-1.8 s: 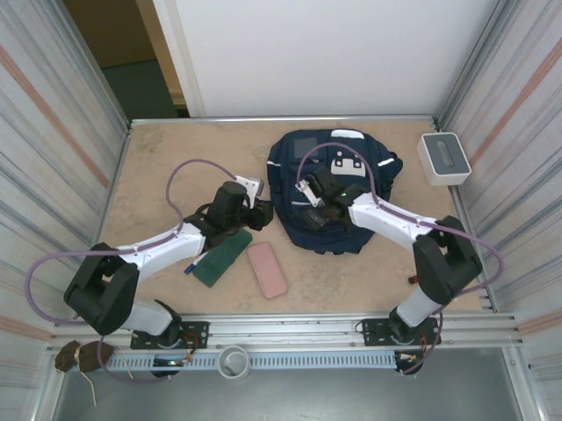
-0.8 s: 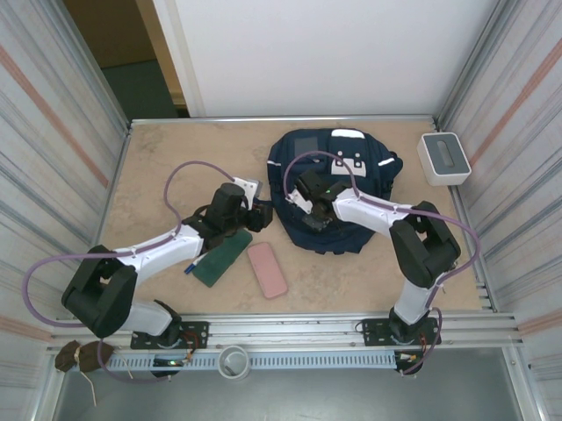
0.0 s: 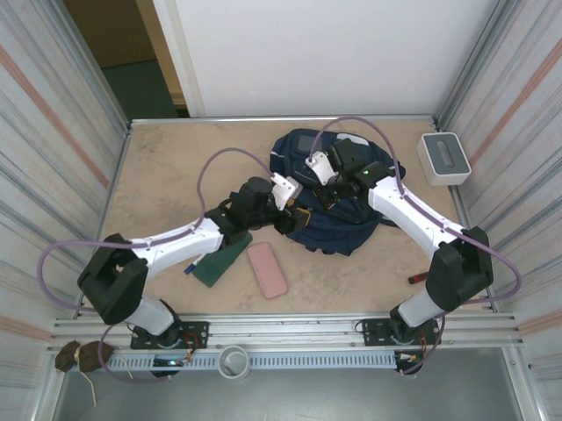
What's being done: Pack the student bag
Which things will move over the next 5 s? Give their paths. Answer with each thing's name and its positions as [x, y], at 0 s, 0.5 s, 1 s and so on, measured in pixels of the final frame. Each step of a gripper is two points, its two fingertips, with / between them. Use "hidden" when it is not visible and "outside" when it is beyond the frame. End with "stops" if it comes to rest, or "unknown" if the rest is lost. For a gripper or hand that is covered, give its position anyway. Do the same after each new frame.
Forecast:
navy blue backpack: [333, 191] [335, 192] [336, 193] [337, 193] [338, 194] [337, 195] [336, 197] [336, 199] [335, 201] stops
robot's left gripper: [294, 202]/[308, 214] [302, 205]/[311, 214] [306, 210]/[311, 217] [310, 216]/[311, 217] [305, 216]/[306, 217] [294, 213]/[295, 214] [295, 217]/[295, 218] [300, 222]/[301, 223] [298, 220]/[299, 221] [281, 201]/[281, 201] [256, 188]/[267, 190]
robot's right gripper: [319, 191]/[320, 191] [322, 192]/[322, 191] [321, 192]/[322, 192] [321, 194]/[321, 194] [323, 197]/[323, 197] [320, 197]/[320, 197] [317, 201]/[324, 194] [314, 226]/[324, 217] [321, 220]/[321, 220] [330, 219]/[331, 219] [326, 204]/[326, 203]

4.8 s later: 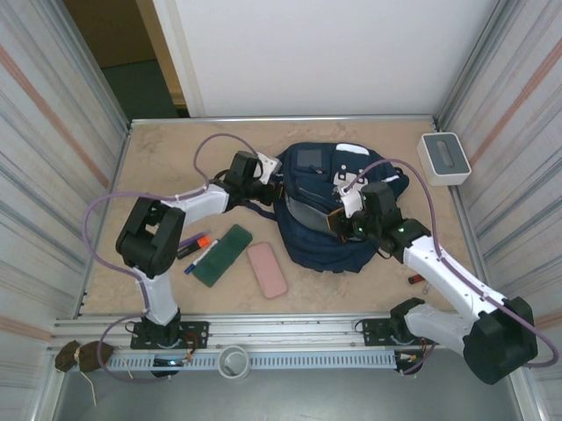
navy blue backpack: [335, 205] [329, 199] [327, 196] [327, 196] [327, 196] [327, 196] [329, 195] [330, 193] [328, 191] stops
pink pencil case: [268, 270] [268, 270] [268, 270] [270, 271] [273, 272] [276, 273] [284, 245] [296, 212] [315, 196] [321, 195] [332, 190]
robot's left gripper: [277, 189]/[279, 190] [233, 197]/[252, 199] [206, 253]/[230, 254] [241, 264]/[269, 269] [263, 262]/[293, 267] [266, 272]/[291, 278] [261, 253]/[282, 258] [290, 207]/[308, 212] [307, 196]/[324, 197] [307, 201]/[329, 199] [322, 213]/[331, 212]
robot's right gripper: [329, 217]/[329, 216] [319, 183]/[319, 183] [312, 186]/[312, 186] [312, 185]/[313, 185] [313, 188]/[313, 188] [316, 187]/[316, 187] [323, 175]/[323, 175] [318, 160]/[319, 160] [314, 151]/[315, 151] stops

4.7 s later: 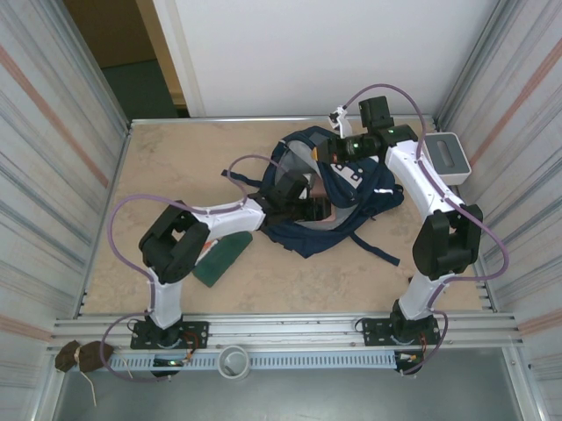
pink pencil case: [322, 196] [338, 187] [340, 186] [341, 186] stops
dark green flat case: [222, 255] [222, 255] [222, 255] [222, 255] [234, 253] [243, 251] [244, 251] [245, 251] [251, 245] [281, 218] [302, 188]
robot's left gripper: [312, 212]/[329, 211] [331, 200]/[340, 200] [303, 209]/[319, 212] [207, 248]/[237, 247] [214, 258]/[242, 256] [232, 251]/[261, 255] [228, 257]/[256, 264] [233, 257]/[257, 264] [239, 253]/[258, 260] [273, 220]/[290, 232] [290, 196]/[309, 200]
robot's right gripper: [314, 155]/[314, 155] [313, 154]/[313, 154] [325, 160]/[325, 160] [326, 161]/[327, 161] [326, 161]/[327, 161] [326, 161]/[327, 161] [326, 161]/[326, 161] [325, 162]/[325, 162] [326, 163]/[326, 163] [329, 164]/[329, 164] [323, 160]/[324, 160]

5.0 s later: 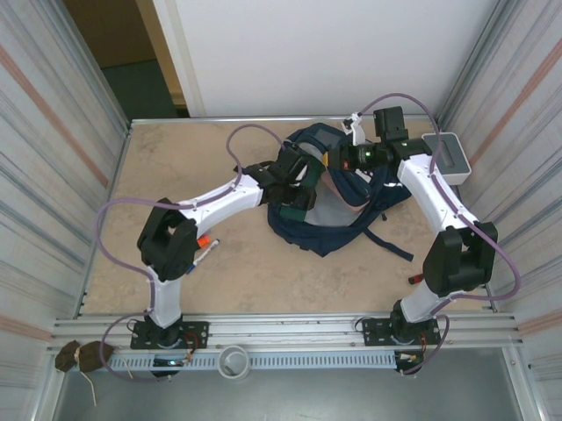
navy blue backpack: [334, 189] [335, 184] [335, 186] [334, 191] [333, 196] [326, 200] [309, 197] [310, 198] [314, 194] [318, 187] [317, 187]
dark green flat case: [302, 188] [315, 182] [317, 184] [318, 193] [318, 202] [320, 210] [320, 213] hidden hidden hidden hidden
robot's left gripper: [290, 196]/[309, 201] [305, 185]/[327, 183] [283, 198]/[306, 199] [281, 210]/[291, 210] [285, 221]/[286, 221] [288, 234]/[289, 234] [331, 251]/[343, 258] [270, 210]/[287, 229] [252, 192]/[258, 215] [273, 192]/[270, 213] [276, 205]/[276, 210]
robot's right gripper: [323, 160]/[324, 160] [322, 163]/[322, 163] [322, 170]/[322, 170] [321, 176]/[321, 176] [314, 192]/[325, 193] [352, 187]/[365, 194] [333, 153]/[346, 158] [333, 186]/[348, 187] [337, 204]/[348, 207] [348, 176]/[357, 178] [344, 183]/[359, 186]

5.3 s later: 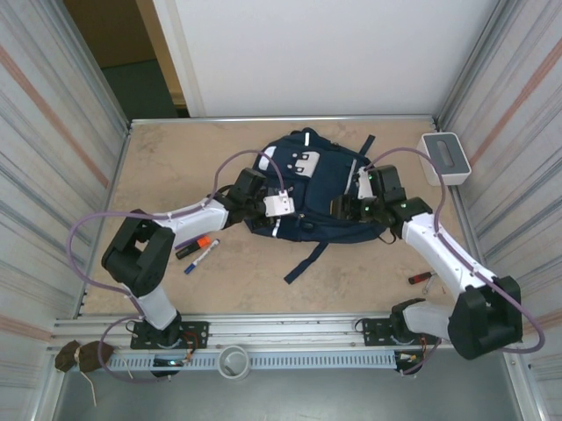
robot's right gripper: [334, 207]/[349, 208] [299, 227]/[312, 222] [294, 222]/[307, 215] [306, 213]/[311, 211] [308, 213]/[309, 213] [312, 216]/[312, 216] [310, 216]/[312, 216] [311, 215]/[311, 215] [322, 215]/[323, 215] [320, 223]/[324, 223] [313, 222]/[322, 221]

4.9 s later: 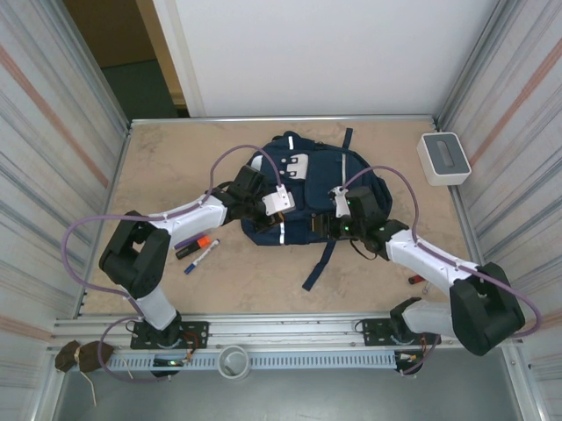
navy blue backpack: [313, 190] [313, 189] [312, 189] [312, 189] [312, 189] [313, 189] [314, 189] [309, 189] [307, 189] [305, 189] [302, 190]
robot's left gripper: [281, 217]/[282, 218] [282, 217]/[282, 218] [282, 217]/[282, 218] [282, 217]/[283, 218] [282, 217]/[283, 218] [283, 217]/[283, 218] [286, 216]/[287, 217] [279, 215]/[279, 218] [298, 209]/[300, 227] [301, 215]/[301, 215] [289, 213]/[289, 214]
robot's right gripper: [314, 222]/[323, 221] [313, 218]/[324, 217] [310, 215]/[322, 215] [310, 212]/[314, 212] [309, 213]/[317, 213] [314, 212]/[318, 211] [332, 209]/[333, 209] [340, 216]/[341, 216] [326, 222]/[327, 222] [325, 223]/[326, 223] [343, 223]/[343, 223]

